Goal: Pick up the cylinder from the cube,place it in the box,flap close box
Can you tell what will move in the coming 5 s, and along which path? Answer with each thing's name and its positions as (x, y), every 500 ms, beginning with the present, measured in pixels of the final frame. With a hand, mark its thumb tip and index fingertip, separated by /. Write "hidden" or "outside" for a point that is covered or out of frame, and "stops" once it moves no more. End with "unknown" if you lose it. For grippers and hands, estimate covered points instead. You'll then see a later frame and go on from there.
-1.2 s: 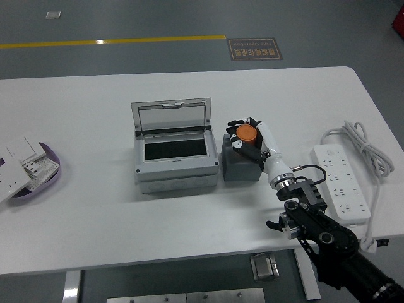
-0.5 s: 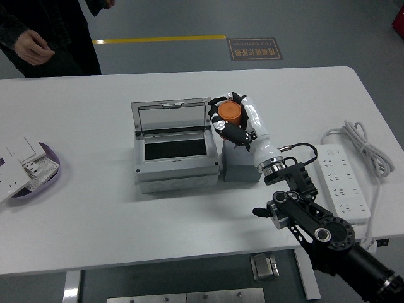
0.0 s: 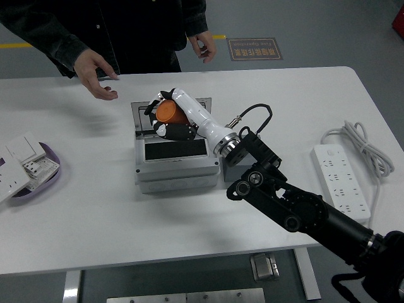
orange cylinder: (175, 117) (185, 135) (189, 142) (188, 146) (186, 150) hidden hidden hidden hidden hidden hidden
transparent hinged box lid: (172, 116) (172, 116) (173, 117) (173, 117) (173, 118) (172, 119) (172, 120) (174, 136) (176, 148) stops
white and black robot hand: (154, 122)/(145, 113) (164, 142)/(157, 135) (170, 151)/(161, 137) (171, 154)/(160, 134) (160, 141)/(152, 115) (156, 113)/(152, 87) (174, 117)/(169, 91) (173, 138)/(168, 114) (193, 129)/(190, 107) (250, 105)/(251, 85) (297, 122)/(300, 98)
human hand on the left: (117, 78)/(117, 97) (144, 99)/(131, 133) (151, 102)/(134, 138) (153, 102)/(134, 138) (153, 102)/(134, 138) (154, 104)/(134, 138) (154, 107)/(134, 138) (146, 102)/(128, 130) (108, 85)/(99, 104) (59, 64)/(63, 74) outside
human hand on the right: (199, 55)/(205, 62) (194, 94)/(213, 120) (192, 101)/(214, 129) (193, 100)/(215, 129) (195, 100)/(215, 130) (196, 101)/(215, 131) (197, 104)/(215, 133) (199, 107)/(217, 129) (199, 109)/(218, 126) outside outside

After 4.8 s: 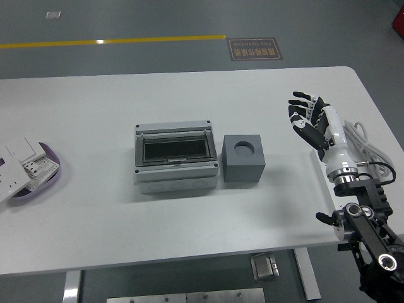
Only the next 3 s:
white and black robot hand: (291, 116)/(293, 93) (306, 129)/(308, 101) (314, 123)/(318, 96) (320, 116)/(326, 87) (321, 115)/(326, 85) (332, 108)/(336, 78) (347, 106)/(353, 77)

